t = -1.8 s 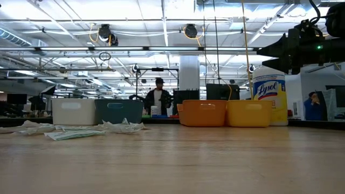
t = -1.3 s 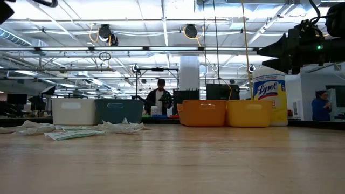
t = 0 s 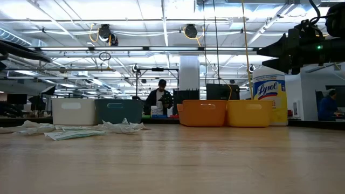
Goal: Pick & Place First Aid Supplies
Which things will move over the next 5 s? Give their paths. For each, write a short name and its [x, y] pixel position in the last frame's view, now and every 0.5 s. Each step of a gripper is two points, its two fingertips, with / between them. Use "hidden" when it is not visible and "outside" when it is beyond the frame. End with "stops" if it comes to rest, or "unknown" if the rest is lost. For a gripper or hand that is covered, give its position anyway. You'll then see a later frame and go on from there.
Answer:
robot's left gripper: outside outside outside [12, 72]/[12, 72] [71, 72]/[71, 72] [90, 95]/[90, 95] [86, 102]/[94, 104] [75, 90]/[91, 93] [47, 89]/[66, 93] [19, 104]/[40, 109] [14, 118]/[34, 123]

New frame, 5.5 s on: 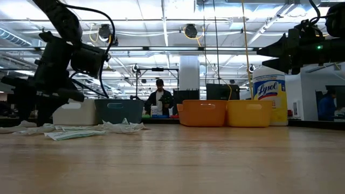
small white wrapper: [32, 124] [33, 123] [40, 113] [60, 85] [102, 82] hidden hidden hidden hidden hidden hidden
robot's left gripper: [19, 123]/[35, 128] [18, 127]/[22, 128] [33, 116]/[34, 116] [59, 87]/[59, 87] [102, 85]/[102, 85] [119, 108]/[119, 108] [116, 111]/[123, 110] [124, 94]/[123, 91] [103, 92]/[96, 88] [82, 97]/[69, 92] [71, 124]/[56, 123]

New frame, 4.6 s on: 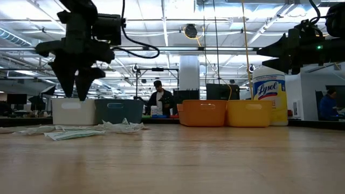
white paper wrapper: [61, 128] [61, 128] [62, 127] [68, 111] [80, 88] [97, 77] [114, 85] [119, 95] hidden hidden hidden
robot's left gripper: [82, 102]/[68, 97] [69, 127]/[54, 127] [67, 130]/[60, 131] [66, 121]/[66, 120] [86, 86]/[86, 86] [101, 79]/[101, 79] [119, 83]/[119, 83] [120, 109]/[120, 109] [116, 112]/[123, 112] [114, 96]/[128, 94] [89, 94]/[106, 91]

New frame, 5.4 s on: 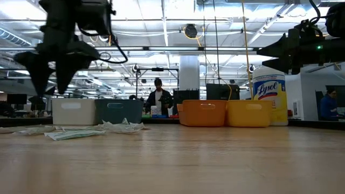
long white bandage wrapper: [13, 129] [13, 129] [13, 129] [17, 127] [22, 105] [40, 77] [74, 73] [102, 75] hidden hidden hidden
robot's left gripper: [42, 97]/[62, 95] [15, 106]/[37, 102] [1, 135]/[23, 131] [5, 137]/[9, 137] [10, 116]/[10, 116] [30, 73]/[30, 73] [72, 77]/[72, 77] [113, 82]/[113, 82] [117, 103]/[117, 103] [120, 110]/[121, 110] [115, 107]/[126, 106]

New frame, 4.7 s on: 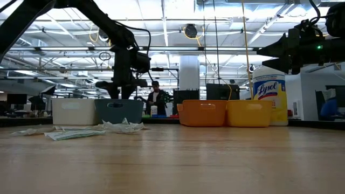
crumpled white wrapper: [33, 131] [33, 131] [33, 131] [33, 131] [33, 131] [33, 131] [34, 130] [38, 108] [58, 74] [80, 72] hidden
robot's left gripper: [117, 110]/[123, 110] [113, 98]/[126, 97] [94, 88]/[110, 86] [54, 86]/[75, 85] [26, 95]/[51, 93] [17, 125]/[43, 127] [23, 138]/[36, 140] [29, 111]/[29, 111] [45, 74]/[45, 74] [97, 76]/[97, 76] [111, 88]/[111, 88]

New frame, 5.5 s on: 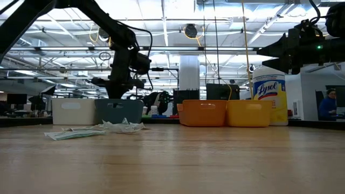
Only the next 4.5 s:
flat printed bandage wrapper: [79, 129] [79, 129] [79, 129] [79, 129] [79, 129] [79, 129] [79, 129] [83, 118] [90, 100] [97, 82]
robot's left gripper: [113, 109]/[113, 109] [110, 108]/[123, 109] [111, 91]/[125, 90] [110, 85]/[125, 83] [87, 90]/[107, 89] [65, 103]/[87, 103] [65, 133]/[85, 134] [72, 136]/[74, 137] [85, 101]/[85, 101] [87, 82]/[88, 82]

